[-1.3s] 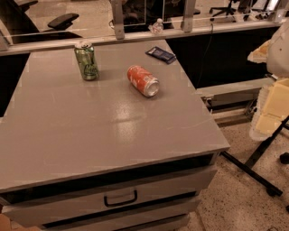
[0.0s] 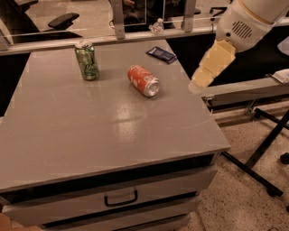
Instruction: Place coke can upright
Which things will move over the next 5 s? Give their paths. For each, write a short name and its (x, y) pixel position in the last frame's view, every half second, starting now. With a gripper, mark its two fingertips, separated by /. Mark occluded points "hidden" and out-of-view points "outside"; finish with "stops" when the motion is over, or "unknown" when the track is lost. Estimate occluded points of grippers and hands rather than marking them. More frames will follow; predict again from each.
robot gripper: (193, 90)/(226, 48) (182, 82)/(221, 46) (170, 75)/(215, 44) (154, 68)/(205, 43) (129, 62)/(185, 41) (104, 56)/(166, 39) (98, 54)/(160, 40) (112, 57)/(167, 45) (119, 65)/(170, 53) (121, 70)/(167, 59) (122, 75)/(160, 64)

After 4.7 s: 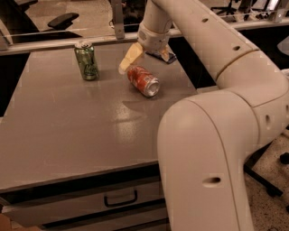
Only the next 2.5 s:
robot gripper: (121, 72)/(166, 60) (123, 73)/(153, 64) (128, 68)/(131, 66) (126, 58)/(130, 58) (128, 55)/(131, 55) (121, 58)/(137, 57)

